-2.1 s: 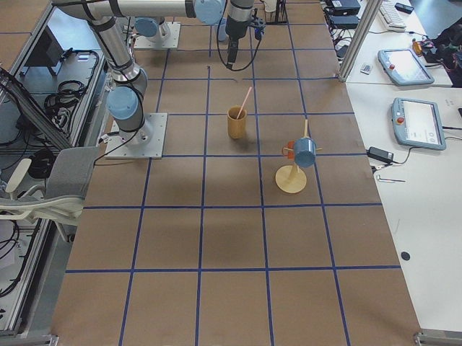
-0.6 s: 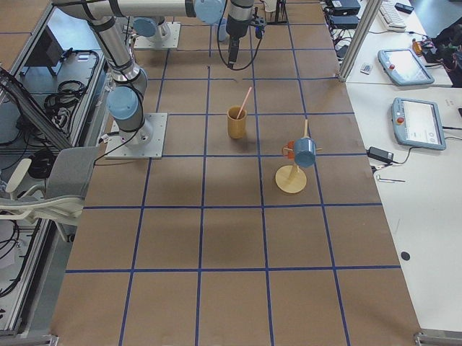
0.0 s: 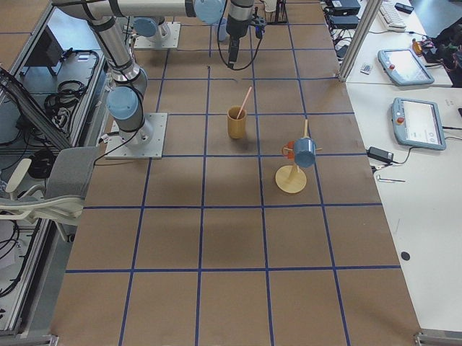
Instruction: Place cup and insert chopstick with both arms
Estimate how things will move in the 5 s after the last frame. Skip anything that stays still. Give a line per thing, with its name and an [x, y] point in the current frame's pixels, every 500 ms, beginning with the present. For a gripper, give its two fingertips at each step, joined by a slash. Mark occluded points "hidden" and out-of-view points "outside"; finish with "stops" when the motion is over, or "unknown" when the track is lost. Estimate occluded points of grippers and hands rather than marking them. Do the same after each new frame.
light blue cup: [223, 31] [223, 31] [222, 31] [221, 31] [222, 31] hidden hidden hidden hidden hidden [222, 67]
pink chopstick: [242, 110] [242, 110] [242, 110] [242, 110] [242, 110] [242, 109] [241, 109] [240, 108] [244, 102] [249, 95] [254, 87]
robot's left gripper: outside outside outside/[236, 0] [227, 7]/[225, 14] [222, 13]/[221, 19] [220, 20]/[219, 26] [220, 23]/[220, 25] [225, 19]/[225, 19] [227, 22]/[227, 22] [222, 43]/[222, 44] [220, 59]/[220, 60]
robot's right gripper: [231, 54]/[230, 67] [231, 53]/[230, 67] [233, 54]/[233, 68] [242, 61]/[241, 73] [245, 88]/[247, 99] [246, 93]/[248, 103] [249, 94]/[250, 101] [253, 91]/[253, 94] [257, 90]/[257, 91] [265, 78]/[265, 79] [270, 68]/[270, 69]

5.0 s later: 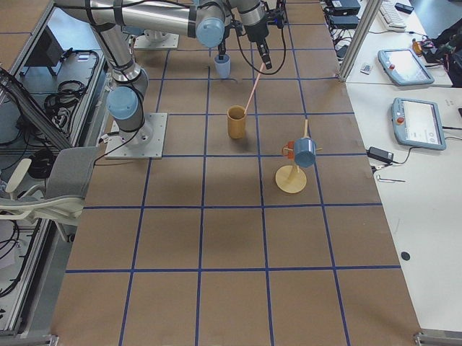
pink chopstick: [254, 87] [256, 75] [256, 67] [254, 59] [248, 46] [242, 38] [238, 37] [234, 40] [230, 43] [230, 50] [230, 56]
robot's left gripper: [220, 59]/[220, 60] [220, 61]/[220, 62] [227, 46]/[228, 53] [244, 4]/[243, 12] outside outside stops
robot's right gripper: [270, 68]/[270, 69] [273, 53]/[273, 54] [273, 47]/[273, 48] [271, 40]/[271, 41] [262, 28]/[262, 28] [255, 20]/[255, 20] [249, 18]/[249, 19] [245, 20]/[245, 21] [243, 25]/[243, 25] [241, 27]/[240, 30] [243, 18]/[241, 29]

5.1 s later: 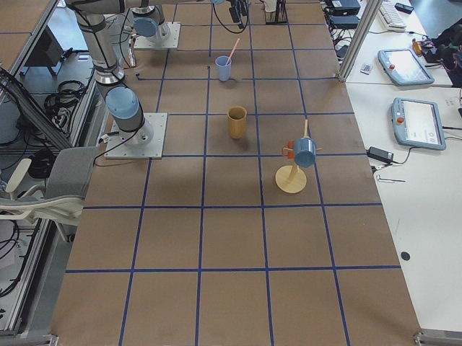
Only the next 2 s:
robot's right gripper: [245, 18]/[242, 29] [252, 29]/[248, 41] [251, 47]/[248, 60] [239, 53]/[240, 67] [237, 55]/[238, 69]

